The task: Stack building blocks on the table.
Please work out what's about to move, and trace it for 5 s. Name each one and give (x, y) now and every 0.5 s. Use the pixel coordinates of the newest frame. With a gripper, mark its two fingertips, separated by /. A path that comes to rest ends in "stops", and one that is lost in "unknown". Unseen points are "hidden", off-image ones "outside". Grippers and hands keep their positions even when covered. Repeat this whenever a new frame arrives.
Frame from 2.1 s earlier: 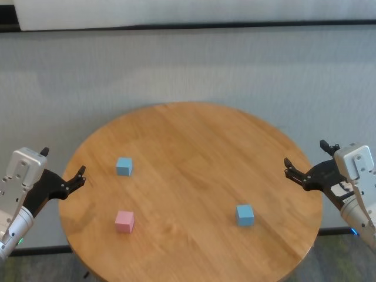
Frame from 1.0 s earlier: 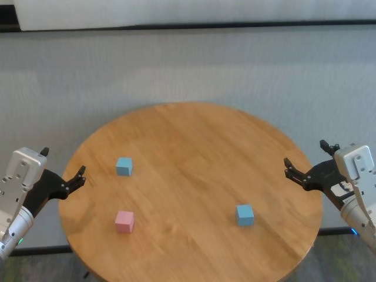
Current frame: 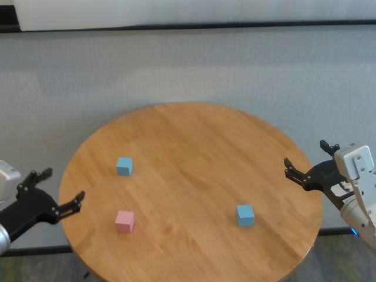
pink cube: (125, 222) (125, 222) (125, 222) (125, 222) (124, 222) (124, 221) (123, 220) (121, 219) (118, 218) (119, 216) (129, 210)
robot's left gripper: (56, 168)/(86, 189) (81, 189)/(107, 209) (97, 201)/(123, 220) (101, 204)/(129, 220) (103, 205)/(132, 218) (104, 204)/(133, 216) (105, 203)/(134, 215) (108, 204)/(132, 214) (112, 205)/(128, 212) (115, 205)/(127, 210) (127, 198)/(138, 204)

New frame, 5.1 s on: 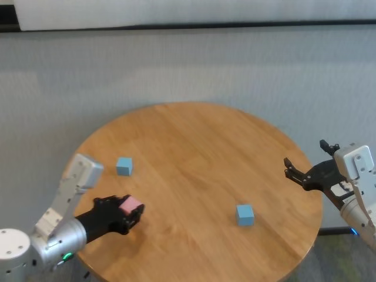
pink cube: (132, 209) (163, 209) (172, 213) (181, 217) stops
robot's left gripper: (132, 196)/(143, 203) (162, 195)/(172, 204) (187, 202)/(196, 213) (193, 205)/(201, 215) (187, 205)/(196, 215) (184, 204)/(194, 216) (182, 201)/(198, 220) (179, 188)/(200, 211) (156, 156)/(184, 175) (139, 143)/(169, 158) (142, 144)/(171, 160)

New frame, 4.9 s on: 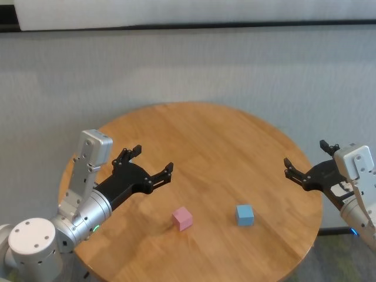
robot's right gripper: (282, 164)/(314, 147) (268, 177)/(297, 158) (255, 200)/(278, 180) (253, 215)/(273, 196) (249, 224)/(267, 201) (241, 227)/(259, 203) (235, 226)/(253, 202) (231, 225)/(250, 202) (232, 226)/(250, 204) stops

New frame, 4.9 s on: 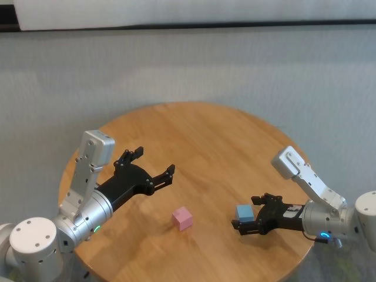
blue cube: (244, 215) (245, 215) (245, 214) (246, 213) (244, 212) (237, 207) (230, 203) (221, 197) (207, 194) (195, 196) (189, 201)
robot's right gripper: (232, 227)/(250, 205) (233, 225)/(249, 207) (235, 222)/(246, 209) (236, 221)/(246, 210) (236, 220)/(245, 209) (231, 217)/(240, 206) (222, 212)/(231, 200) (212, 207)/(221, 194) (197, 203)/(207, 191) (186, 206)/(195, 193) (179, 212)/(188, 198)

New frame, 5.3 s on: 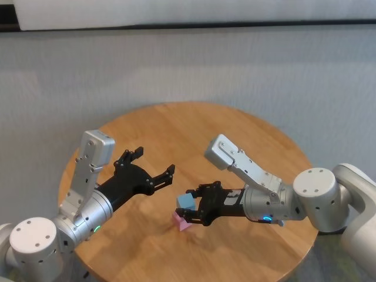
robot's right gripper: (177, 215)/(185, 201) (175, 217)/(183, 203) (175, 219)/(183, 205) (176, 220)/(184, 207) (175, 218)/(184, 205) (174, 216)/(183, 203) (173, 217)/(181, 204) (172, 218)/(180, 205) (172, 219)/(180, 206) (171, 221)/(181, 204) (169, 224)/(184, 201)

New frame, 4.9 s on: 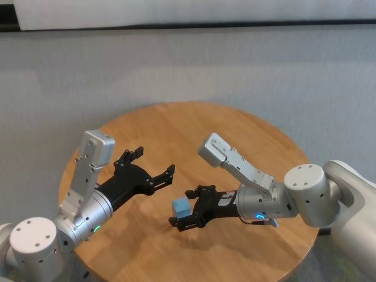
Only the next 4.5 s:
robot's left gripper: (143, 146)/(173, 162) (143, 146)/(173, 162) (143, 146)/(173, 162) (143, 146)/(173, 162) (143, 146)/(173, 162) (143, 146)/(173, 162) (143, 146)/(173, 162) (138, 143)/(168, 157) (126, 138)/(157, 148) (117, 138)/(148, 146)
robot's right gripper: (169, 224)/(183, 202) (170, 221)/(186, 195) (174, 211)/(192, 186) (184, 197)/(204, 172) (201, 175)/(225, 151) (215, 163)/(243, 140) (217, 159)/(246, 137) stops

